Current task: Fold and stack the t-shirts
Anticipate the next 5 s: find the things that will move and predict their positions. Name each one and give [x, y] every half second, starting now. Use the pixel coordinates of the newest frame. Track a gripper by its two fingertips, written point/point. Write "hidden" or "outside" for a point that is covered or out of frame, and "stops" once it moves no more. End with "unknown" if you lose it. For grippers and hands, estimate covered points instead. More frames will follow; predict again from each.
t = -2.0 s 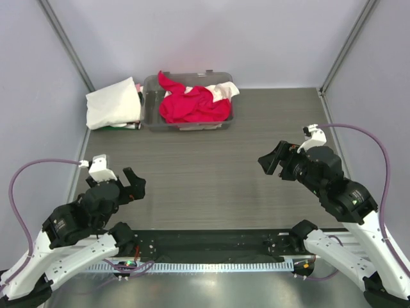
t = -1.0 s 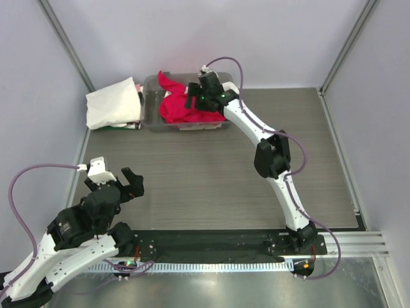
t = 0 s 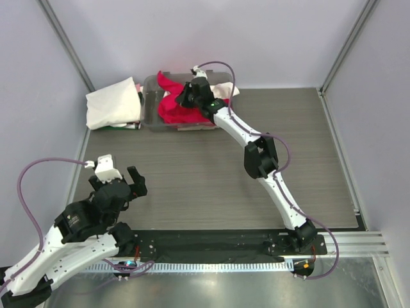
red t-shirt: [190, 104] [198, 116] [238, 182] [239, 184] [239, 184] [232, 174] [222, 180] [222, 179] [211, 161] [203, 161] [202, 168]
robot's left gripper: [119, 183]/[144, 177] [117, 184]/[142, 177] [134, 183]/[158, 178] [185, 212]/[204, 212] [208, 217]/[209, 217] [176, 192]/[176, 192] [168, 202]/[168, 202] [165, 203]/[166, 203] [143, 188]/[143, 188] [140, 193]/[140, 193] [143, 196]/[143, 196]
robot's right gripper: [175, 100]/[175, 100] [243, 71]/[244, 72] [281, 155]/[302, 167] [275, 175]/[294, 188] [266, 175]/[283, 186] [261, 153]/[272, 158] [237, 156]/[248, 157] [242, 162]/[242, 162] [256, 115]/[256, 115] [275, 141]/[293, 148] [265, 170]/[281, 177]

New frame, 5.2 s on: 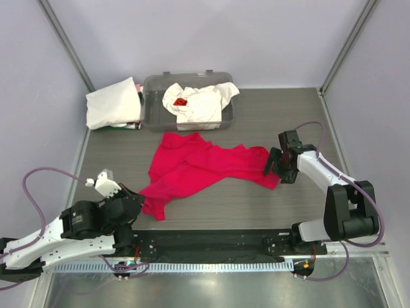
red t-shirt: [202, 168] [201, 168] [206, 170] [213, 173] [216, 174] [216, 174] [215, 173] [217, 171] stops
robot's left gripper: [144, 196]/[144, 196] [143, 196]/[143, 196] [133, 183]/[133, 183] [137, 189]/[137, 189] [145, 193]/[145, 193] [150, 192]/[150, 192] [146, 194]/[146, 194] [153, 177]/[154, 177] [166, 176]/[169, 175] [158, 193]/[166, 190] [149, 187]/[157, 183]
robot's right gripper: [265, 175]/[281, 181] [269, 178]/[269, 178] [282, 132]/[282, 132] [268, 134]/[278, 139] [272, 164]/[284, 171] [265, 200]/[272, 204] [266, 194]/[267, 194] [282, 156]/[282, 156] [298, 156]/[298, 156] [289, 169]/[289, 169] [286, 170]/[286, 170]

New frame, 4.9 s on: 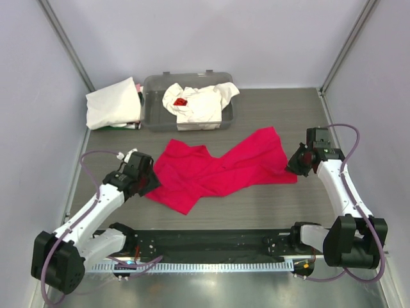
red t-shirt: [219, 170] [219, 170] [212, 163] [204, 155] [213, 156] [223, 207] [233, 206] [229, 200] [230, 200] [230, 200] [230, 179]
robot's left gripper: [151, 189]/[159, 184] [150, 189]/[157, 184] [155, 185]/[155, 185] [137, 138]/[138, 138] [77, 133]/[77, 133] [24, 146]/[24, 146] [151, 113]/[151, 113] [152, 133]/[165, 125] [172, 166]/[182, 162] [177, 181]/[186, 177] [169, 145]/[177, 141]
robot's right gripper: [287, 169]/[287, 169] [286, 170]/[286, 170] [286, 171]/[286, 171] [298, 140]/[298, 140] [381, 123]/[381, 123] outside [318, 126]/[318, 126] [299, 132]/[318, 143] [280, 157]/[299, 169] [276, 165]/[295, 175] [273, 133]/[289, 142]

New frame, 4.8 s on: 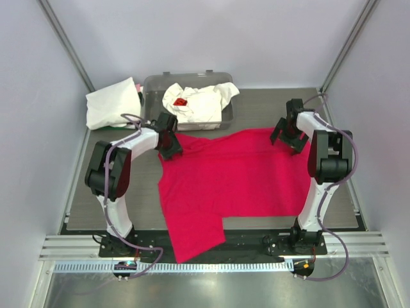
red t-shirt: [229, 183] [232, 172] [233, 171] [233, 171] [233, 171] [233, 171] [233, 171] [233, 169] [231, 164] stops
robot's left gripper: [173, 159]/[180, 154] [168, 143]/[180, 138] [177, 203]/[190, 200] [186, 222]/[200, 221] [178, 223]/[191, 220] [181, 245]/[195, 244] [182, 249]/[188, 248] [182, 235]/[182, 235] [165, 223]/[165, 223] stops
robot's right gripper: [274, 145]/[292, 154] [275, 136]/[294, 146] [291, 145]/[311, 160] [287, 161]/[306, 175] [275, 172]/[292, 186] [276, 173]/[293, 187] [278, 170]/[296, 185] [271, 178]/[287, 192] [254, 158]/[272, 167] [293, 178]/[300, 188] [288, 181]/[289, 182]

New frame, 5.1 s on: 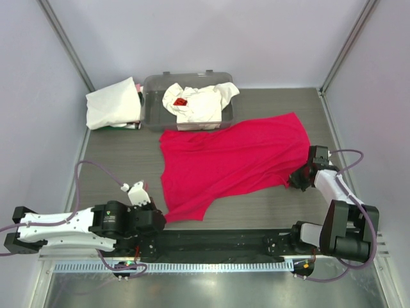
red t-shirt: [230, 163] [233, 167] [234, 165] [233, 159] [233, 155] [234, 153] [234, 153] [234, 153] [232, 128] [223, 172] [221, 189]
robot's left gripper: [165, 220]/[165, 220] [168, 210]/[168, 210] [168, 191]/[169, 191] [170, 160]/[170, 160] [170, 141]/[171, 141] [153, 159]/[168, 155] [159, 190]/[171, 181] [169, 185]/[173, 181] [165, 117]/[165, 117] [145, 189]/[145, 188] [142, 201]/[143, 200]
robot's right gripper: [289, 182]/[289, 182] [302, 178]/[302, 178] [304, 178]/[304, 178] [302, 165]/[302, 165] [297, 152]/[298, 154] [307, 148]/[318, 164] [300, 166]/[306, 177] [302, 165]/[303, 166] [318, 130]/[318, 130] [303, 182]/[303, 182] [304, 190]/[304, 190]

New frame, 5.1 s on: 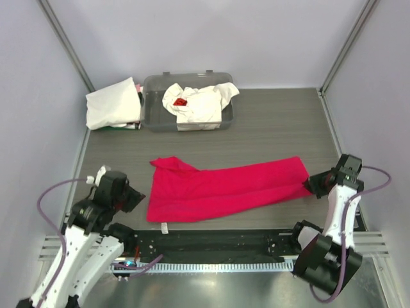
red t-shirt: [222, 191] [235, 178] [242, 173] [242, 173] [242, 173] [242, 172] [237, 165] [227, 155] [222, 161] [219, 137] [217, 122]
robot's left gripper: [143, 196]/[144, 195] [153, 179]/[162, 172] [189, 214]/[204, 210] [202, 216]/[215, 213] [203, 221]/[214, 219] [212, 215]/[212, 215] [187, 161]/[188, 160] [133, 147]/[134, 147] [153, 140]/[153, 140] [147, 66]/[147, 65] [149, 148]/[149, 148]
robot's right gripper: [304, 184]/[304, 184] [312, 142]/[312, 142] [301, 168]/[301, 168] [302, 169]/[302, 169] [302, 169]/[302, 169] [302, 169]/[302, 169] [317, 145]/[317, 145] [329, 129]/[329, 129] [305, 126]/[305, 126] [306, 73]/[306, 73] [296, 149]/[296, 149]

